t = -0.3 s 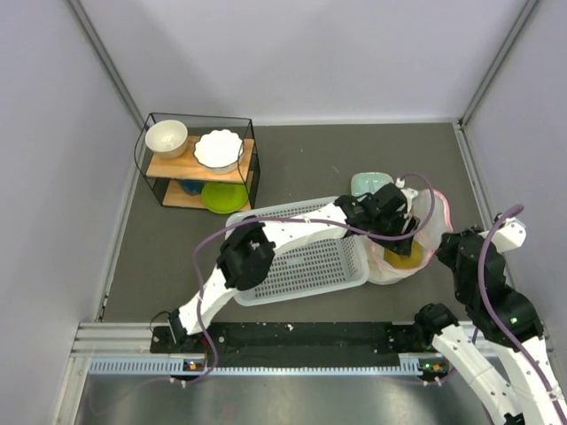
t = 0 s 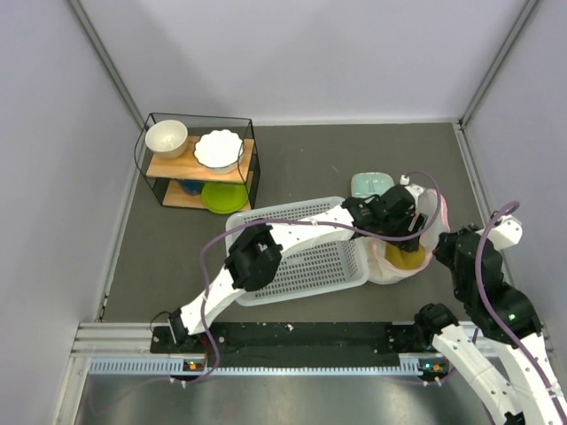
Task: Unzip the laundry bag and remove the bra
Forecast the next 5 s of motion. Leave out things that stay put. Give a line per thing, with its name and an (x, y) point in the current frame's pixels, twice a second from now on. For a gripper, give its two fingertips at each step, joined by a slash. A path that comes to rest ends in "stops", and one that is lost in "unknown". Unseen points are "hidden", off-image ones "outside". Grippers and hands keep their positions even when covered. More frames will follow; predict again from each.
mustard yellow bra: (405, 253) (399, 240) (393, 227) (380, 215) (317, 217) (315, 253) (312, 260) stops
robot's left gripper: (396, 239)/(417, 249) (409, 250)/(409, 250) (407, 209)/(407, 209) (398, 170)/(398, 170) (332, 181)/(332, 181) (308, 213)/(314, 214) (338, 195)/(357, 205) (399, 249)/(412, 256) (412, 243)/(424, 250) (391, 265)/(404, 272) (397, 264)/(411, 274)

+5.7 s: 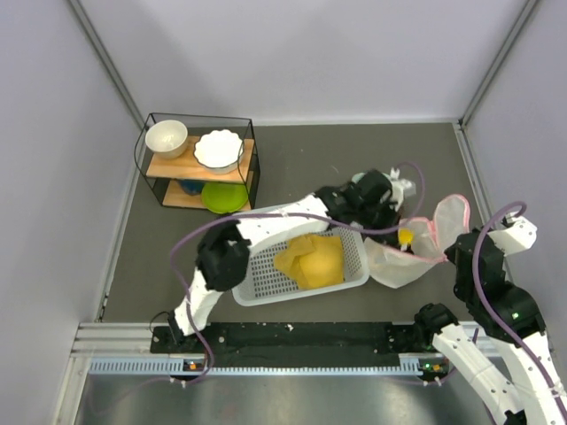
white mesh laundry bag with pink trim: (416, 245) (419, 233) (419, 242) (418, 242) (418, 242) (426, 240) (450, 224) (465, 186) (453, 165) (427, 176) (427, 176)
bright yellow bra with black straps: (404, 242) (400, 211) (398, 196) (357, 192) (314, 201) (284, 217) (280, 240) (283, 246) stops
robot's left gripper: (398, 248)/(398, 248) (415, 212)/(415, 212) (401, 166)/(401, 166) (360, 71)/(360, 71) (301, 116)/(301, 116) (296, 200)/(296, 200) (271, 217)/(292, 220) (255, 203)/(280, 209) (243, 201)/(270, 206) (217, 157)/(246, 157) (180, 165)/(209, 154)
robot's right gripper: (463, 235)/(463, 235) (461, 236)/(461, 236) (461, 236)/(461, 236) (460, 235)/(460, 235) (457, 235)/(457, 235) (459, 234)/(459, 234) (487, 200)/(487, 200) (515, 132)/(515, 132) (480, 117)/(480, 117) (457, 107)/(488, 126) (442, 141)/(476, 158)

